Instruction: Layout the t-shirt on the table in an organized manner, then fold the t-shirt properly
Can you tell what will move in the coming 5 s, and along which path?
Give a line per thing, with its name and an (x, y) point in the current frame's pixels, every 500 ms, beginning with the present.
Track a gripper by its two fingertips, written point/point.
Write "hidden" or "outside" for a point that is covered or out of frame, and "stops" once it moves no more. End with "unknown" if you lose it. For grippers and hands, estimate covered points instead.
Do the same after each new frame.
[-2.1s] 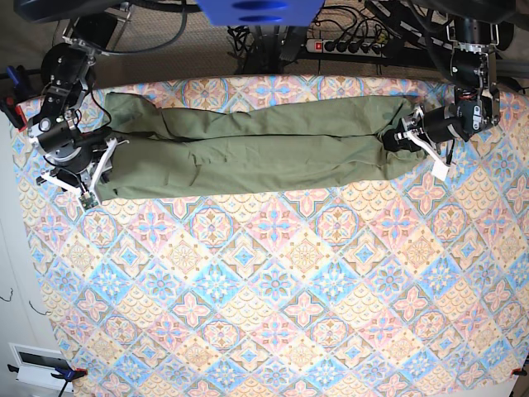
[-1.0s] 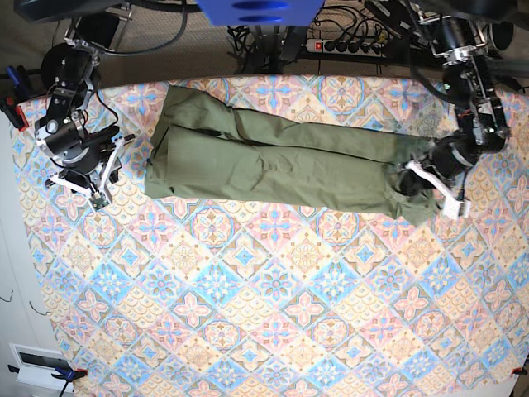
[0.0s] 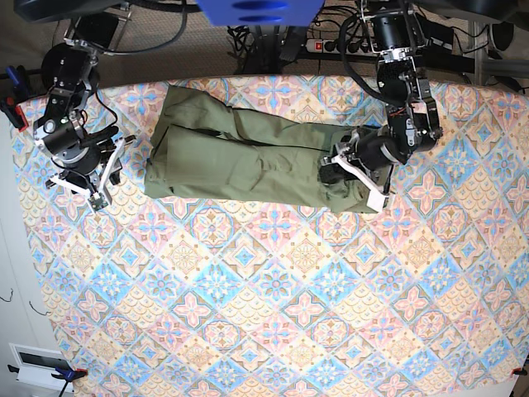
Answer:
olive green t-shirt: (259, 156) (262, 157) (266, 157) (269, 157) (269, 157) (269, 157) (269, 157) (269, 157) (246, 168) (223, 176) (227, 179)
robot's left gripper: (327, 169)/(320, 169) (360, 178)/(344, 178) (397, 173)/(381, 176) (396, 170)/(380, 173) (395, 170)/(380, 172) (395, 169)/(380, 172) (394, 169)/(379, 172) (395, 169)/(380, 172) (396, 173)/(381, 176) stops
robot's right gripper: (114, 173)/(101, 179) (108, 175)/(95, 180) (125, 156)/(113, 161) (159, 143)/(142, 149) (174, 150)/(156, 155) (165, 158)/(143, 163) (177, 151)/(155, 154) (194, 142)/(174, 146) (187, 137)/(185, 137) (130, 176)/(128, 177) (156, 203)/(153, 204)

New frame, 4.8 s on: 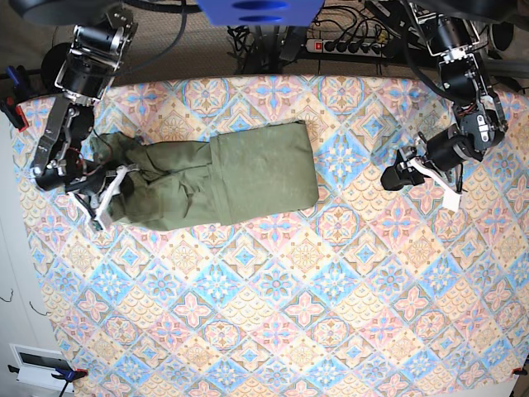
olive green t-shirt: (213, 177) (248, 182) (266, 178) (274, 176) (270, 181) (267, 185) (270, 185) (273, 183) (276, 184) stops
robot's left gripper: (396, 174)/(381, 177) (397, 172)/(381, 175) (388, 166)/(372, 170) (340, 154)/(332, 155) (319, 170)/(317, 170) (319, 171)/(317, 171) (326, 170)/(324, 171) (340, 165)/(338, 165) (342, 165)/(341, 165) (348, 170)/(347, 170) (348, 168)/(346, 169)
robot's right gripper: (132, 182)/(129, 183) (214, 199)/(212, 201) (249, 197)/(246, 198) (263, 184)/(261, 186) (271, 180)/(268, 182) (291, 177)/(281, 192) (294, 171)/(282, 187) (275, 208)/(263, 220) (308, 204)/(301, 214) (316, 205)/(310, 216) (280, 217)/(272, 227)

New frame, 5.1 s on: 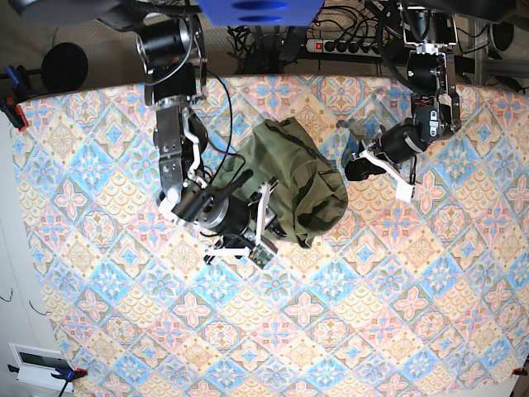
olive green t-shirt: (279, 185) (279, 189) (281, 187) (281, 187) (281, 187) (280, 187) (276, 184) (277, 172) (279, 157) (279, 160) (301, 161)
robot's left gripper: (347, 168)/(346, 168) (344, 166)/(343, 167) (338, 163)/(337, 163) (319, 171)/(317, 171) (326, 162)/(306, 167) (302, 159)/(290, 162) (283, 165)/(282, 165) (296, 132)/(295, 132) (292, 122)/(289, 122) (319, 129)/(317, 129) (346, 145)/(343, 146)
robot's right gripper: (276, 225)/(267, 234) (329, 198)/(324, 208) (273, 239)/(270, 241) (260, 242)/(260, 242) (257, 243)/(257, 243) (256, 243)/(256, 243) (254, 243)/(254, 243) (249, 242)/(249, 242) (279, 194)/(279, 195) (248, 242)/(248, 242) (243, 230)/(242, 230)

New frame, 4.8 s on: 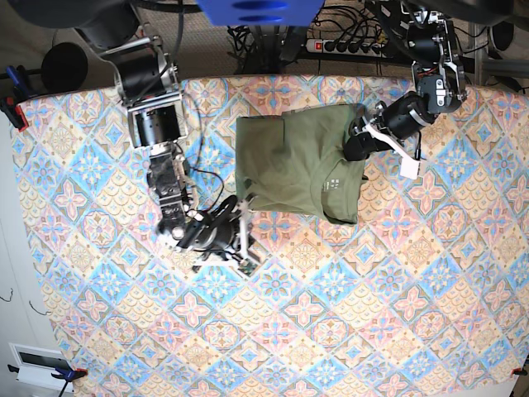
olive green t-shirt: (301, 161) (301, 160) (300, 161) (300, 162) (297, 170) (274, 184) (264, 189) (255, 193) (251, 195) (228, 205) (200, 218)
robot's left gripper: (345, 147)/(343, 148) (351, 143)/(342, 146) (377, 149)/(365, 153) (323, 109)/(323, 109) (328, 138)/(327, 138) (312, 197)/(312, 198) (271, 230)/(271, 230) (347, 228)/(346, 229) (362, 203)/(362, 203) (362, 190)/(361, 190) (361, 190)/(361, 190)
robot's right gripper: (242, 235)/(242, 235) (241, 220)/(241, 220) (243, 224)/(243, 224) (256, 203)/(256, 203) (234, 195)/(234, 195) (203, 167)/(203, 167) (189, 165)/(189, 165) (281, 170)/(281, 170) (289, 147)/(289, 147) (276, 164)/(276, 164) (206, 176)/(206, 176)

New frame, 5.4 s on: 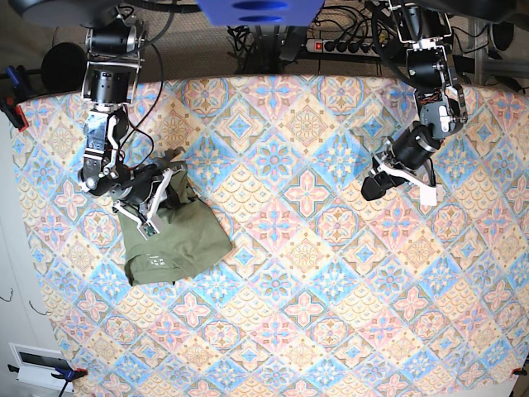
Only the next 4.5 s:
robot's left gripper: (361, 190)/(360, 190) (361, 190)/(360, 190) (361, 190)/(360, 190) (363, 156)/(363, 156) (377, 83)/(377, 83) (394, 30)/(393, 30) (357, 18)/(357, 18) (337, 24)/(336, 24) (323, 36)/(323, 36) (315, 49)/(314, 49)
robot's right gripper: (169, 190)/(169, 190) (178, 202)/(178, 202) (177, 209)/(177, 209) (124, 144)/(124, 144) (87, 74)/(86, 74) (96, 0)/(96, 0) (145, 5)/(145, 5) (170, 7)/(170, 7) (201, 25)/(201, 25) (190, 24)/(190, 24)

